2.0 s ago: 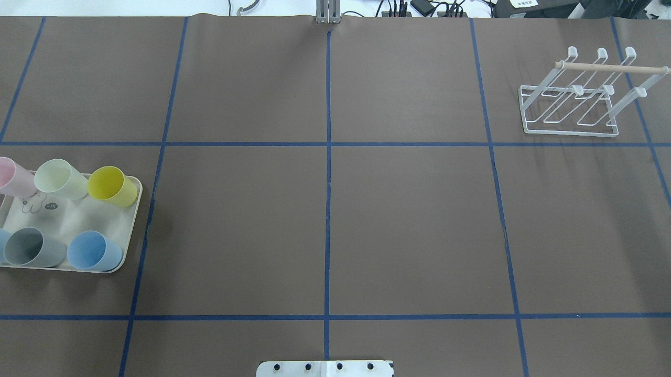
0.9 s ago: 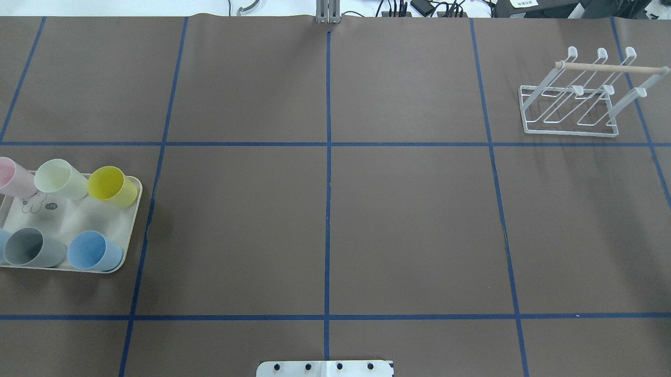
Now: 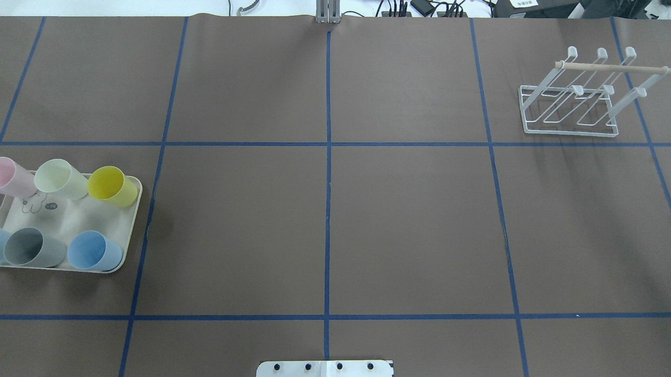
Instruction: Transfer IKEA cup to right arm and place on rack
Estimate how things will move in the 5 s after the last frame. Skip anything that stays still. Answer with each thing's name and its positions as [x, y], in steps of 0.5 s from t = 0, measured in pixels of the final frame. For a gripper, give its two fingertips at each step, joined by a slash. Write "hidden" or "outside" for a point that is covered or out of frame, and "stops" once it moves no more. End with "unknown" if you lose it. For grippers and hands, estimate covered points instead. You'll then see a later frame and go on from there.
pink cup: [14, 178] [14, 178] [14, 178] [14, 178] [14, 178] [14, 178] [14, 180] [12, 181] [3, 145] [8, 100] [79, 106]
robot's left gripper: outside outside outside outside outside/[5, 165] outside/[1, 172] outside/[0, 174] outside outside outside [56, 101]/[56, 101]
robot's right gripper: outside [667, 112]/outside [597, 132]/[637, 120] [582, 137]/[622, 125] [582, 138]/[622, 126] [582, 138]/[622, 126] [582, 138]/[622, 126] [570, 128]/[609, 115] [513, 106]/[543, 84] [448, 131]/[470, 100] [365, 163]/[383, 126]

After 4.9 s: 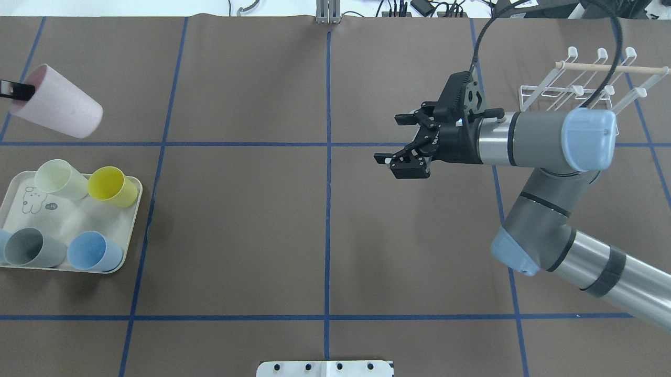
pink cup: [57, 102] [174, 121] [262, 133] [284, 147] [289, 157] [291, 162] [293, 164] [294, 165] [294, 165] [300, 167] [307, 166]
robot's left gripper: [36, 95]/[36, 95] [152, 116]/[152, 116] [243, 132]/[244, 132] [263, 149]/[264, 149] [267, 156]/[267, 155] [272, 164]/[272, 163] [272, 165]/[273, 165] [272, 165]/[273, 165] [272, 165]/[273, 165] [269, 165]/[279, 161] [232, 142]/[258, 130]
robot's right gripper: [376, 158]/[395, 122] [322, 185]/[339, 143] [297, 197]/[318, 155] [291, 198]/[314, 155] [291, 198]/[314, 154] [292, 198]/[315, 154] [292, 197]/[314, 155] [292, 196]/[313, 156] [292, 193]/[309, 159] [299, 193]/[315, 162] [304, 191]/[320, 160]

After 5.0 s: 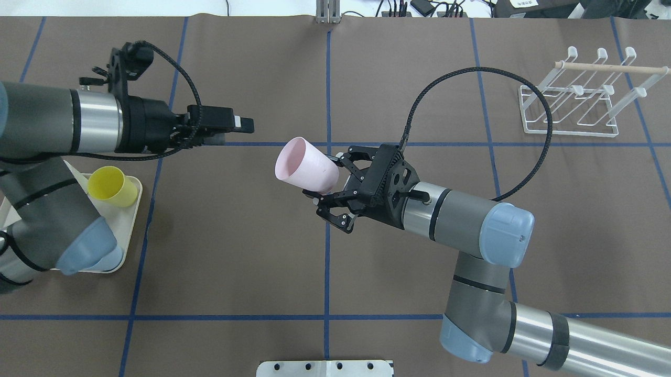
pink cup: [307, 165] [350, 124] [407, 73] hidden hidden hidden [620, 23] [614, 35] [608, 44] [604, 49] [599, 54]
robot's left gripper: [226, 138]/[252, 127] [121, 107]/[151, 111] outside/[9, 105] outside outside stops
robot's right gripper: [306, 190]/[322, 160] [348, 152]/[367, 122] [449, 80]/[465, 44] [579, 8]/outside outside [641, 3]/outside [653, 17]/outside [647, 30]/[627, 8] [645, 38]/[625, 17] [639, 44]/[619, 23] [635, 48]/[615, 27]

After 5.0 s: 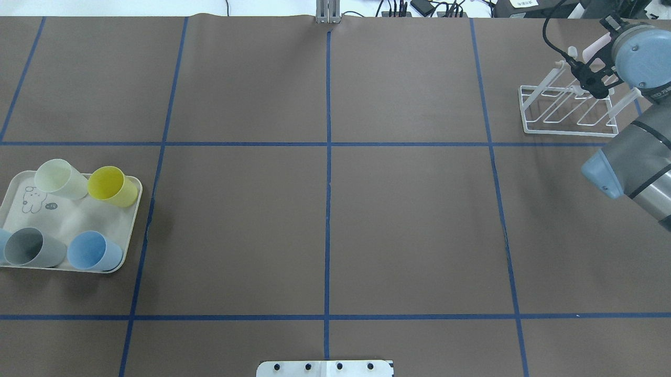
pale greenish-white cup: [61, 179] [61, 179] [61, 179] [61, 179] [61, 179] [61, 179] [61, 179] [61, 179] [59, 177] [56, 170] [36, 147]
robot's left gripper: outside outside outside outside outside outside/[27, 155] [28, 160]/[59, 169] [41, 169]/[58, 174] [46, 172]/[51, 174] [39, 164]/[40, 165] [16, 138]/[17, 138]
robot's right gripper: [635, 47]/[615, 27] [639, 48]/[613, 21] [631, 43]/[607, 11] [570, 65]/[574, 20] [497, 92]/[522, 51] [444, 119]/[470, 81] [426, 133]/[451, 95] [423, 135]/[448, 97] [421, 139]/[445, 101] [412, 149]/[435, 111] [376, 179]/[393, 139]

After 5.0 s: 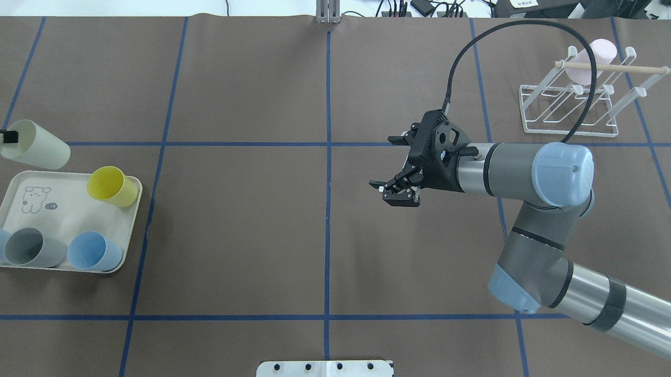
pale greenish-white cup: [35, 145] [100, 118] [208, 138] [279, 168] [303, 183] [315, 183] [318, 182] [317, 182] [317, 182] [319, 179] [323, 175]
robot's left gripper: [19, 136]/[19, 136] [78, 114]/[78, 114] [195, 134]/[196, 133] [260, 166]/[261, 166] [284, 180]/[285, 180] [295, 180]/[295, 180] stops
robot's right gripper: [373, 182]/[390, 142] [363, 209]/[375, 169] [343, 215]/[355, 172] [334, 214]/[347, 169] [331, 213]/[344, 168] [329, 218]/[341, 172] [326, 219]/[339, 174] [326, 217]/[339, 172] [324, 214]/[337, 172] [322, 209]/[333, 174] [323, 203]/[334, 170]

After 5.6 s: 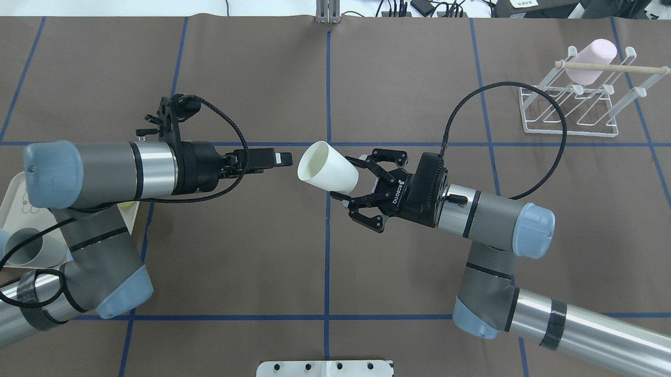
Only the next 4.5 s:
pale greenish-white cup: [328, 169] [376, 126] [424, 84] [500, 42] [588, 9] hidden hidden hidden hidden hidden
robot's left gripper: [263, 164]/[289, 158] [185, 132]/[218, 132] [57, 103]/[94, 117] outside/[5, 110] outside stops
robot's right gripper: [332, 192]/[345, 161] [358, 159]/[372, 132] [399, 118]/[415, 89] [515, 58]/[525, 20] [660, 1]/outside outside outside outside/[666, 14] outside/[653, 23] outside/[649, 27]

